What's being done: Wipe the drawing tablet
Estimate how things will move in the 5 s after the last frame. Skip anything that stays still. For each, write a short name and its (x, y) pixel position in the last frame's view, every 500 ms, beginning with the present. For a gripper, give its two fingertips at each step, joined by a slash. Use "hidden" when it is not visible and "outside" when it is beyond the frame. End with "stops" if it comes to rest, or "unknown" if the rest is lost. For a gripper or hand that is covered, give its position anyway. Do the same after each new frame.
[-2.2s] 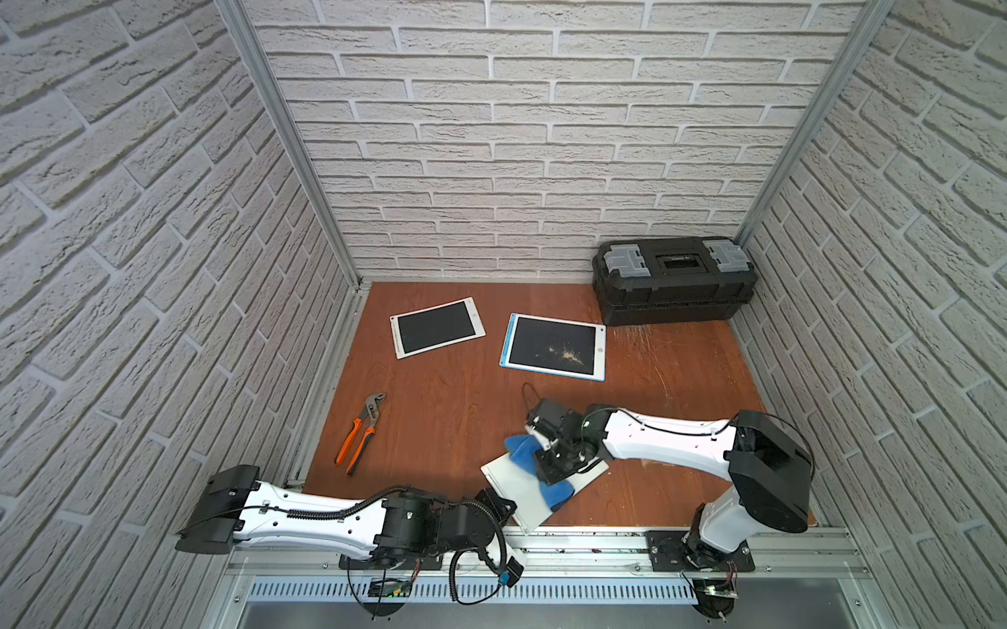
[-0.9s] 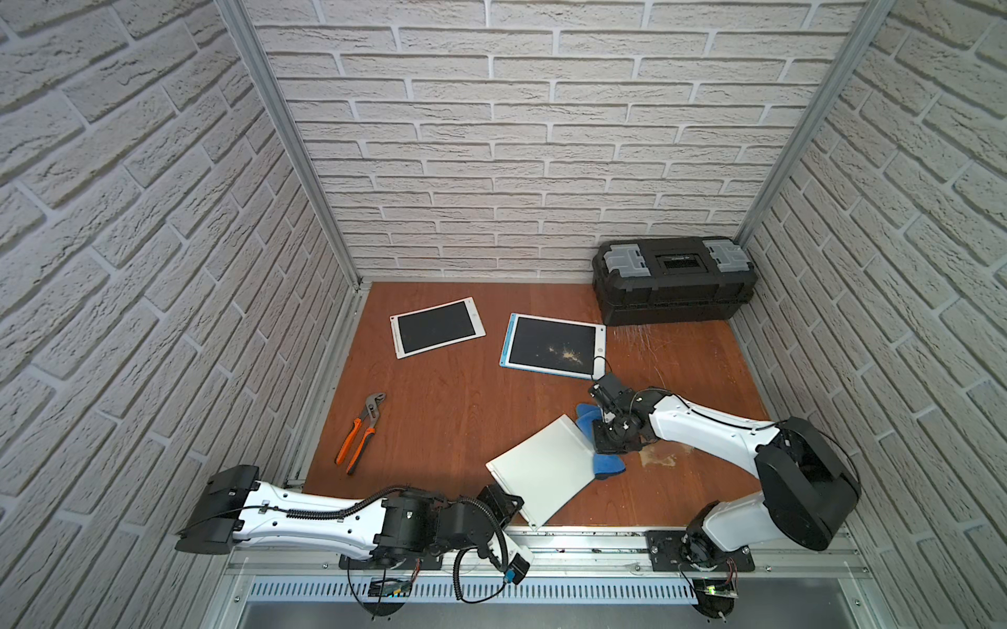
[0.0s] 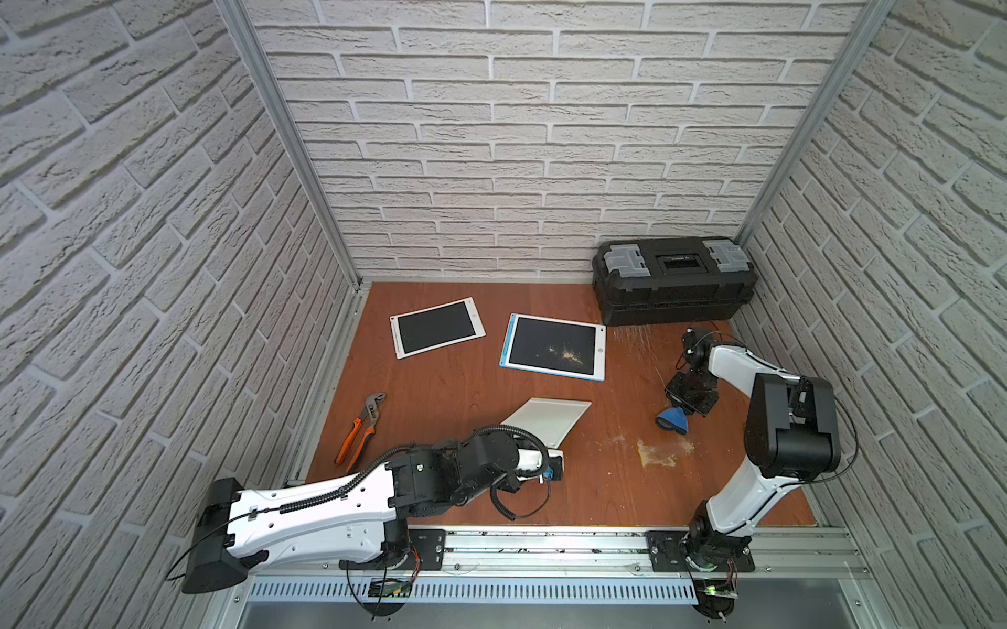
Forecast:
white drawing tablet: (541, 426) (528, 396) (477, 375) (484, 382) (530, 391) (557, 398) (554, 395) (550, 396) stops
robot's left gripper: (530, 438)/(531, 442) (501, 387)/(504, 390) (447, 372)/(450, 371) (453, 381)/(454, 380) (474, 385)/(476, 387) (499, 399)/(499, 402) (485, 391)/(486, 394) (478, 387)/(479, 390) stops
robot's right gripper: (678, 410)/(682, 413) (648, 378)/(683, 398) (624, 394)/(659, 404) (602, 393)/(630, 401) (598, 384)/(609, 380) (613, 393)/(614, 380) (619, 400)/(617, 387) (619, 400)/(617, 392) (620, 399)/(619, 394) (608, 409)/(606, 402) (611, 412)/(610, 405)

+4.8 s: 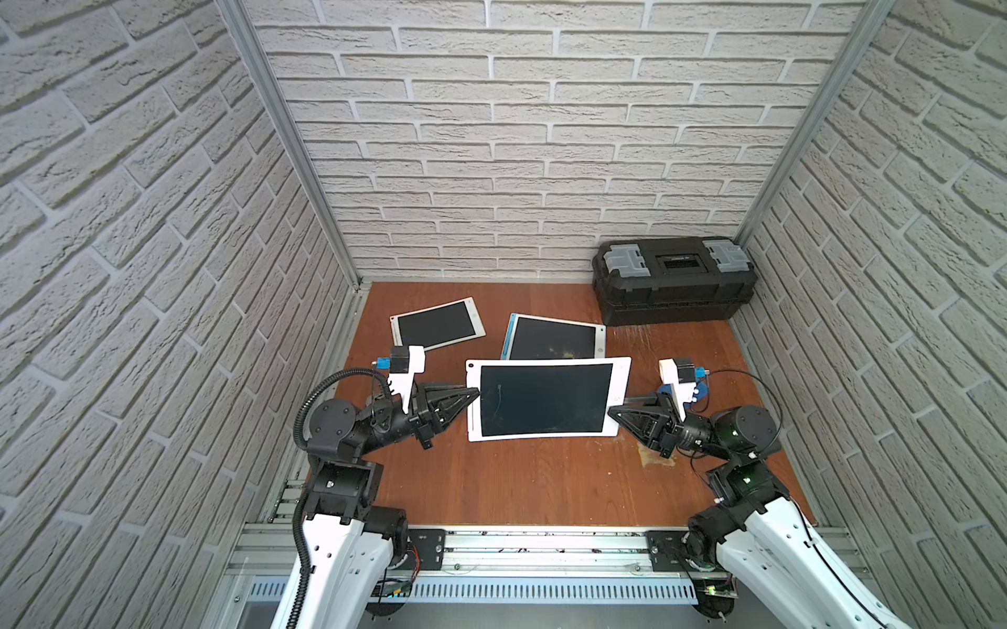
white drawing tablet: (546, 398) (544, 404) (543, 404) (549, 382) (524, 392) (463, 376) (442, 367) stops
robot's left gripper: (475, 386)/(476, 389) (474, 392)/(475, 395) (472, 388)/(474, 391) (434, 363)/(466, 377) (408, 383)/(446, 378) (402, 387)/(440, 380) (402, 388)/(440, 381) (402, 388)/(440, 381) (401, 388)/(439, 381) (405, 387)/(441, 379) (467, 382)/(502, 381)
robot's right gripper: (609, 411)/(608, 404) (611, 410)/(610, 404) (610, 409)/(610, 408) (606, 388)/(606, 387) (560, 383)/(561, 383) (494, 361)/(494, 362) (479, 359)/(480, 360) (480, 355)/(482, 356) (476, 343)/(494, 353) (539, 367)/(559, 374) (611, 363)/(631, 373)

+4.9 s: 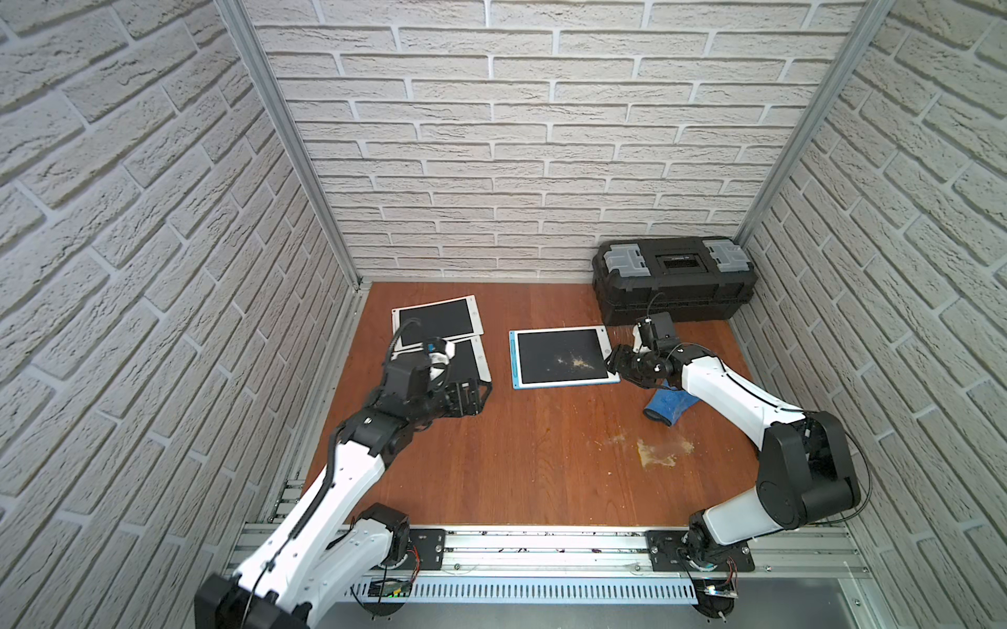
blue-edged drawing tablet: (563, 357) (563, 357) (563, 357) (562, 357) (560, 357) (559, 357) (558, 368) (553, 385) (546, 410) (536, 423) (533, 434)
robot's left gripper: (455, 388)/(490, 386) (483, 358)/(517, 355) (492, 358)/(522, 353) (499, 350)/(527, 344) (501, 346)/(528, 339) (506, 346)/(532, 338) (507, 353)/(533, 347) (502, 369)/(528, 363) (490, 398)/(518, 392) (474, 421)/(505, 416) (466, 427)/(500, 423)
robot's right gripper: (604, 363)/(624, 372) (639, 372)/(663, 383) (604, 368)/(627, 377) (603, 354)/(623, 364) (596, 347)/(615, 357) (592, 345)/(608, 355) (593, 356)/(609, 366) (587, 380)/(605, 389) (578, 411)/(599, 417) (563, 410)/(585, 415) (558, 428)/(580, 432)

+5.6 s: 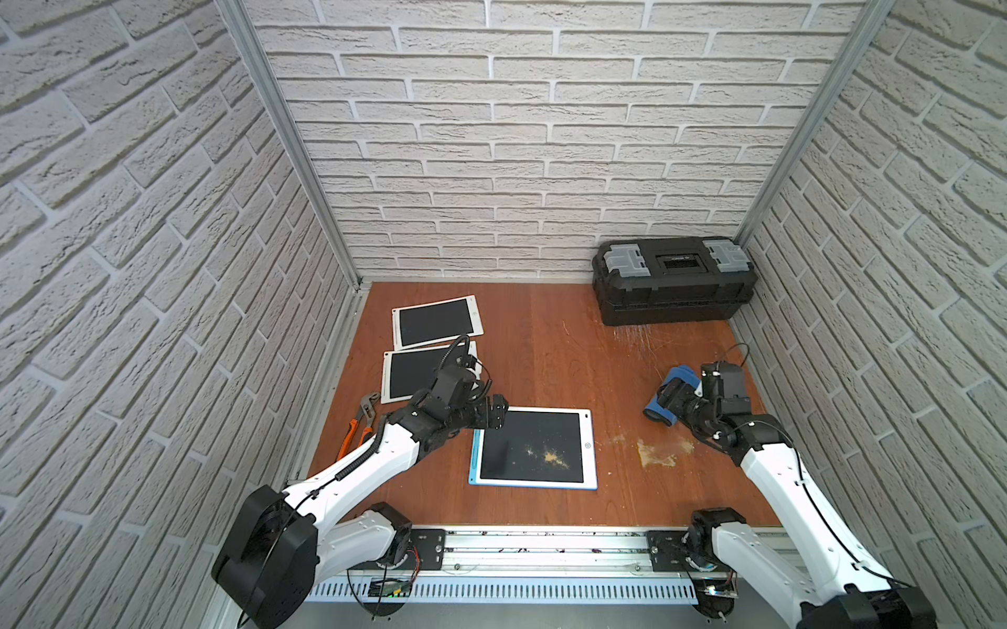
blue cloth: (677, 395) (677, 395) (666, 385) (662, 387) (661, 388) (651, 388) (632, 387) (602, 397) (585, 408) (573, 413) (571, 412)
robot's left gripper: (471, 405)/(507, 406) (478, 404)/(513, 406) (483, 404)/(518, 407) (485, 401)/(520, 404) (488, 400)/(522, 404) (528, 390)/(560, 409) (553, 392)/(573, 430) (576, 412)/(574, 452) (587, 424)/(581, 456) (584, 428)/(579, 448) (579, 436)/(579, 439)
robot's right gripper: (659, 391)/(683, 411) (671, 404)/(690, 428) (664, 380)/(681, 400) (657, 381)/(675, 400) (655, 382)/(671, 398) (658, 386)/(660, 388) (630, 391)/(632, 394) (600, 404)/(602, 405) (582, 419)/(584, 420) (570, 424)/(572, 425) (566, 420)/(569, 422)

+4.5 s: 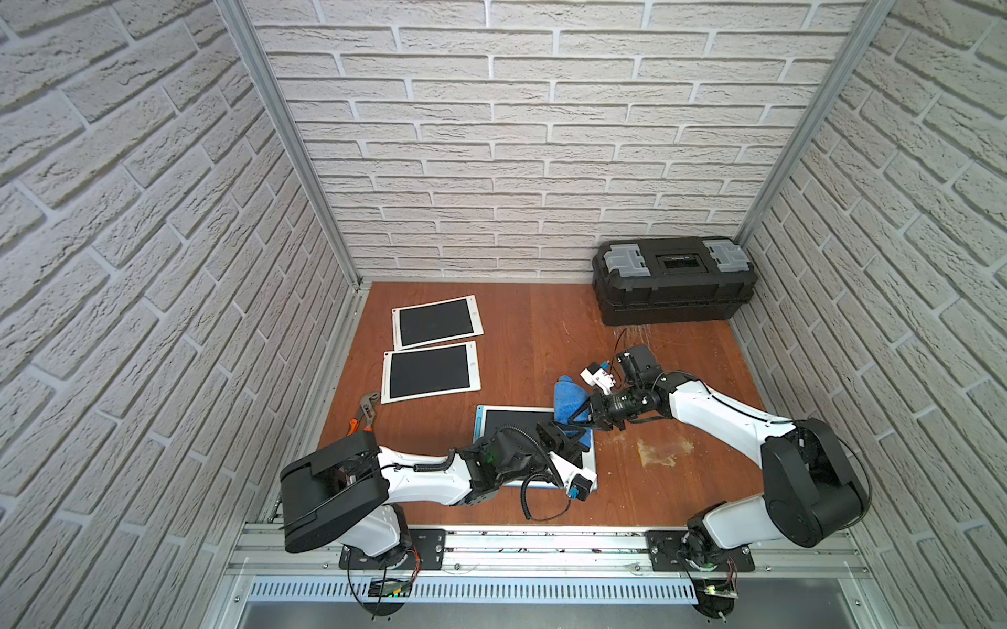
blue cloth: (573, 414) (571, 412) (571, 396) (572, 382) (570, 385) (568, 391) (560, 392) (552, 388) (562, 384) (599, 385) (588, 397)
robot's left gripper: (583, 429)/(579, 447) (579, 435)/(579, 437) (569, 354)/(570, 356) (567, 344)/(569, 346) (567, 354)/(568, 355) (567, 356)/(568, 357) (564, 356)/(566, 357) (559, 351)/(560, 351) (547, 347)/(552, 348) (480, 338)/(515, 337) (466, 367)/(506, 366)
robot's right gripper: (569, 423)/(571, 424) (566, 419)/(571, 421) (623, 367)/(648, 371) (605, 411)/(628, 392) (571, 423)/(592, 389) (558, 402)/(586, 370) (545, 400)/(571, 369) (527, 398)/(557, 373) (557, 375)/(559, 375) (609, 380)/(612, 379) (584, 405)/(587, 405)

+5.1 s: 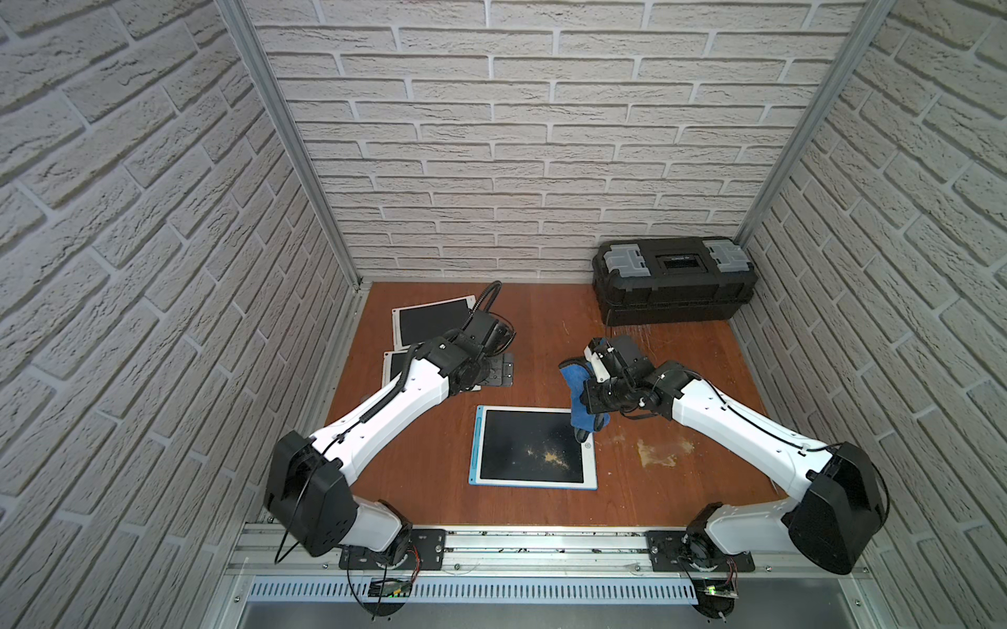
blue cloth: (584, 399) (580, 402) (576, 405) (573, 402) (569, 397) (566, 387) (564, 389) (563, 399) (531, 424) (509, 442) (505, 450)
robot's left gripper: (465, 368)/(506, 369) (456, 408)/(494, 410) (461, 422)/(500, 426) (450, 419)/(491, 420) (451, 425)/(490, 428) (454, 412)/(491, 414) (445, 408)/(485, 409) (458, 424)/(485, 427) (463, 448)/(486, 447) stops
robot's right gripper: (583, 399)/(586, 398) (565, 399)/(568, 399) (565, 403)/(569, 403) (581, 417)/(584, 417) (575, 403)/(579, 403) (568, 384)/(571, 383) (564, 383)/(567, 382) (563, 399)/(566, 398) (529, 426)/(532, 426) (501, 441)/(503, 441) (503, 450)/(505, 451)

